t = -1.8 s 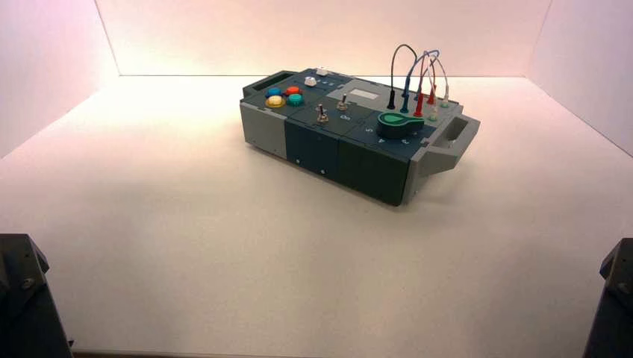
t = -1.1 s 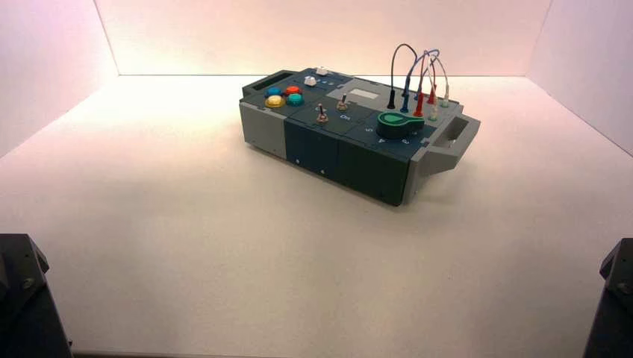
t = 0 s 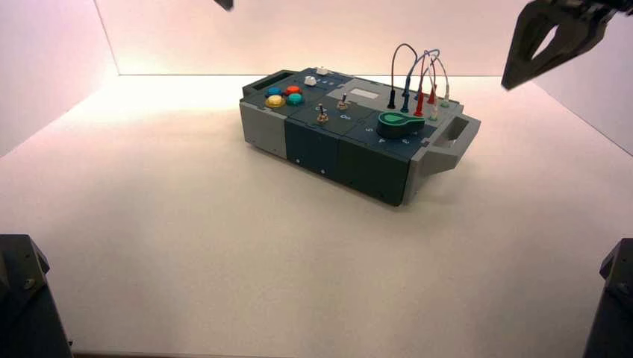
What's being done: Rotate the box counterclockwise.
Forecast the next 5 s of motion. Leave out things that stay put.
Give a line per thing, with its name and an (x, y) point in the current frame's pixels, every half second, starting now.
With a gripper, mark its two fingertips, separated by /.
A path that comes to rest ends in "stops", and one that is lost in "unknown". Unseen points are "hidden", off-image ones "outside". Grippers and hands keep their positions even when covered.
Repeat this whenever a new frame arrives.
control box with buttons and wires: (354, 133) (354, 133) (354, 133) (354, 133) (354, 133) (354, 133) (354, 133) (353, 135) (338, 134) (323, 133) (311, 133)
robot's left gripper: outside (257, 22)/(258, 22) (270, 27)/(270, 27) (289, 42)/(289, 42) (293, 47)/(293, 48) (296, 60)/(296, 60) (294, 68)/(294, 68) (291, 72)/(291, 72) (273, 79)/(273, 79) (240, 86)/(241, 87) (237, 94)/(237, 95)
robot's right gripper: (521, 79)/(521, 79) (502, 105)/(502, 105) (480, 127)/(480, 127) (474, 129)/(475, 129) (458, 153)/(458, 153) (458, 162)/(458, 162) (452, 159)/(452, 159) (449, 160)/(449, 160) (445, 150)/(445, 150) (439, 144)/(439, 144) (416, 117)/(416, 117)

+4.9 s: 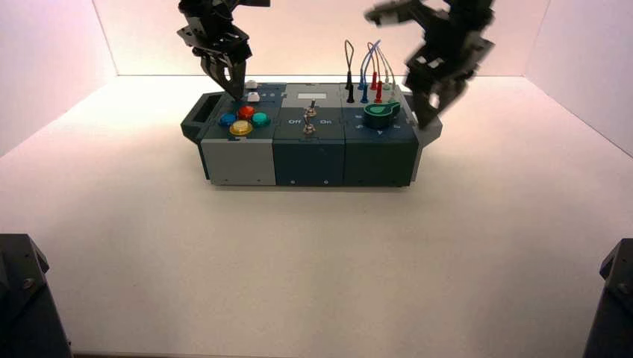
control box with buttons and wires: (311, 133) (311, 133) (312, 133) (313, 133) (313, 133) (313, 133) (313, 133) (308, 133) (300, 136) (294, 137) (294, 136)
robot's left gripper: (237, 94)/(238, 95) (223, 67)/(229, 69) (175, 68)/(229, 73) (175, 89)/(226, 99) (176, 103)/(226, 113) (178, 111)/(226, 121) (180, 113)/(225, 122) (180, 127)/(219, 133) (162, 143)/(204, 148) (154, 149)/(198, 153) (158, 152)/(202, 155)
robot's right gripper: (423, 125)/(423, 124) (417, 120)/(418, 120) (418, 121)/(418, 121) (419, 123)/(419, 123) (425, 127)/(425, 127) (441, 133)/(441, 133) (439, 151)/(439, 150) (428, 143)/(428, 143) (423, 134)/(423, 134) (423, 121)/(424, 120) (420, 116)/(420, 116)

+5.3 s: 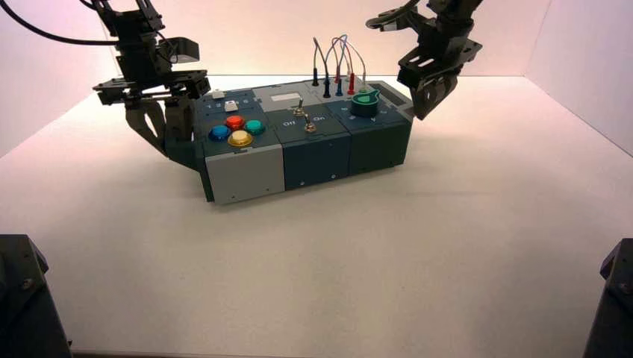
control box with buttons and wires: (295, 136) (296, 135) (356, 208) (355, 208) (345, 195) (327, 159) (327, 147) stops
robot's left gripper: (162, 154)/(208, 155) (162, 155)/(209, 156) (185, 179)/(224, 190) (204, 168)/(236, 175) (207, 152)/(236, 153) (200, 138)/(229, 131) (194, 139)/(236, 127) (193, 88)/(218, 81) (194, 85)/(194, 85) (209, 83)/(209, 83) (220, 89)/(220, 89)
robot's right gripper: (416, 111)/(416, 111) (415, 106)/(415, 106) (420, 68)/(423, 66) (433, 65)/(437, 63) (452, 61)/(456, 60) (462, 62)/(465, 60) (465, 55)/(473, 52) (477, 68)/(491, 62) (508, 133)/(508, 133) (496, 151)/(496, 151) (475, 146)/(475, 146)

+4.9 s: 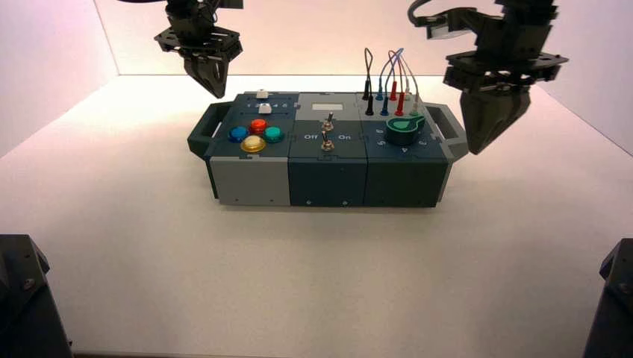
control box with buttons and wires: (327, 147) (327, 147) (328, 148) (328, 149) (325, 152) (315, 150) (310, 148) (303, 147) (291, 145) stops
robot's left gripper: (220, 88)/(220, 88) (225, 91)/(225, 91) (230, 102)/(230, 102) (220, 116)/(221, 116) (207, 124)/(208, 124) (196, 123)/(197, 123) (190, 129)/(190, 129) (182, 135)/(182, 135) (202, 137)/(202, 137) (200, 104)/(201, 104) (175, 90)/(175, 90)
robot's right gripper: (481, 147)/(481, 147) (469, 158)/(469, 158) (466, 156)/(467, 156) (459, 144)/(459, 144) (447, 130)/(447, 130) (436, 126)/(436, 126) (425, 119)/(426, 119) (414, 108)/(414, 108) (395, 100)/(395, 100) (390, 96)/(390, 96) (402, 84)/(402, 83)

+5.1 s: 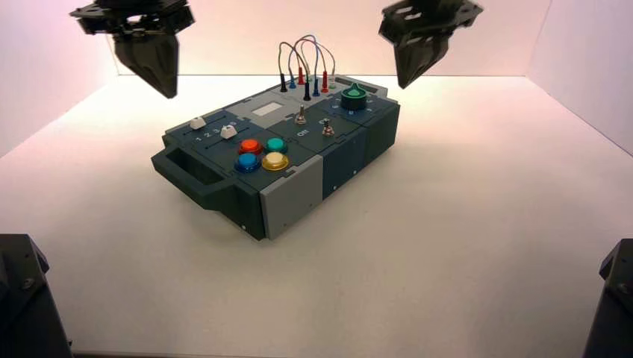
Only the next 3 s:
control box with buttons and wires: (286, 146) (286, 146) (286, 146) (294, 152) (300, 157) stops
robot's left gripper: (166, 90)/(166, 90) (178, 110)/(179, 110) (175, 115)/(175, 115) (183, 136)/(184, 136) (196, 135)/(197, 135) (191, 77)/(191, 78) (181, 52)/(181, 52)
robot's right gripper: (405, 79)/(406, 79) (424, 64)/(425, 64) (455, 44)/(455, 44) (475, 43)/(476, 42) (480, 47)/(480, 47) (483, 51)/(483, 51) (485, 63)/(485, 62)

